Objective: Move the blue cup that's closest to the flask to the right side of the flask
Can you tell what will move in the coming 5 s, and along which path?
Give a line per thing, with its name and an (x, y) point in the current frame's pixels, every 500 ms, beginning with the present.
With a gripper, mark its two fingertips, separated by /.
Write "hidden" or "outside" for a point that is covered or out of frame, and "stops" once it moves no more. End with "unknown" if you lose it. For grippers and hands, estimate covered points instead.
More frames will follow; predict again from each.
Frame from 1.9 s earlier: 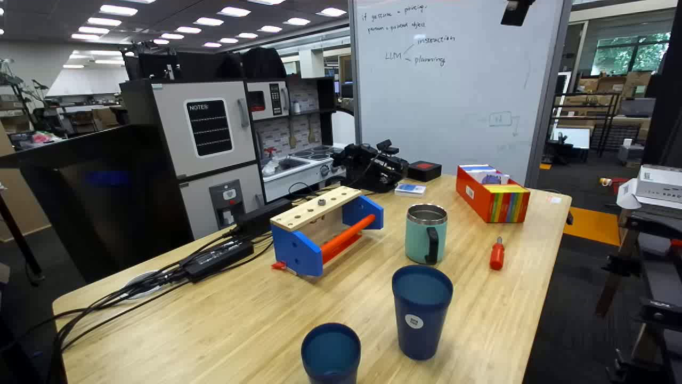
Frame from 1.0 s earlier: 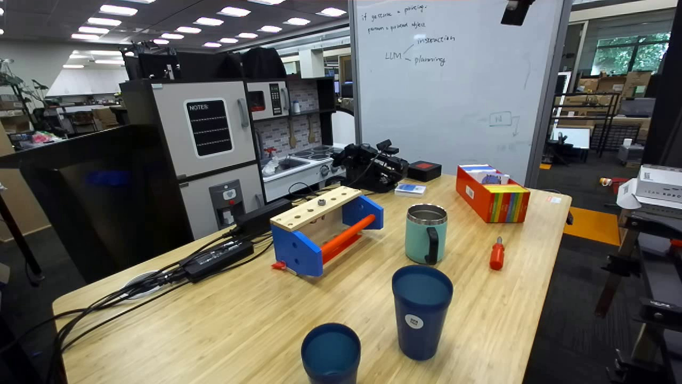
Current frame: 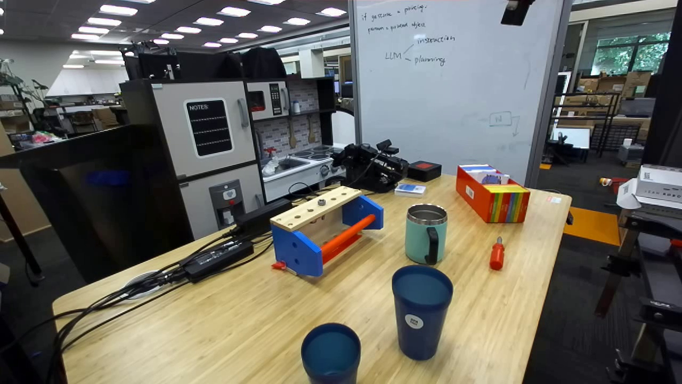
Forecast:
gripper: (515, 24)/(507, 24) (476, 46)/(468, 48) (421, 58)/(414, 58) (401, 79)/(398, 78) (401, 78)/(398, 77) (398, 90)/(400, 90) (369, 109)/(379, 120) (317, 137)/(336, 154) (304, 166)/(337, 181) (328, 193)/(369, 199) (342, 183)/(381, 183)

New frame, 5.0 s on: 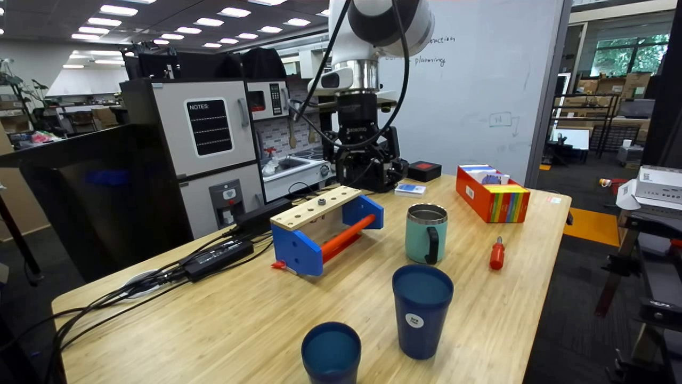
tall blue cup with sticker: (421, 311) (421, 311) (421, 311) (421, 311) (421, 311) (421, 311) (421, 311) (421, 311) (417, 309) (416, 300) (457, 294)
gripper: (342, 183)/(381, 183) (339, 185)/(380, 185) (338, 181)/(380, 180) (324, 221)/(369, 224) (333, 253)/(376, 261) (345, 254)/(392, 256) (367, 286)/(419, 289) (382, 295)/(422, 305) (389, 299)/(403, 304) (389, 290)/(391, 291) (425, 274)/(427, 275)

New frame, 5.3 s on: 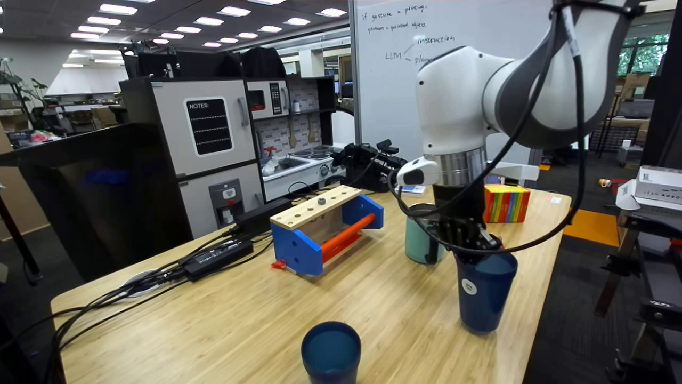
tall blue cup with sticker: (485, 289) (550, 282) (535, 267) (515, 252) (500, 241) (499, 240) (497, 216) (503, 188) (482, 176) (472, 184) (465, 196)
gripper: (465, 276)/(466, 277) (532, 269)/(533, 270) (496, 232)/(497, 233) (493, 229)/(493, 230) (496, 235)/(496, 236) (496, 234)/(496, 235) (496, 215)/(496, 215) (515, 188)/(514, 188) (497, 178)/(495, 178) (484, 193)/(483, 193) (476, 207)/(475, 207)

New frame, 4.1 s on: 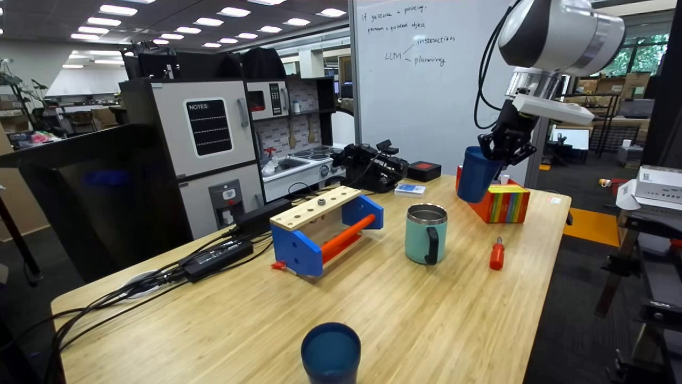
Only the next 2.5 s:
tall blue cup with sticker: (478, 174) (471, 186) (464, 197) (457, 208) stops
gripper: (494, 179)/(493, 178) (483, 196)/(482, 196) (475, 208)/(474, 207) (479, 210)/(463, 206) (487, 202)/(455, 195) (509, 192)/(472, 185)

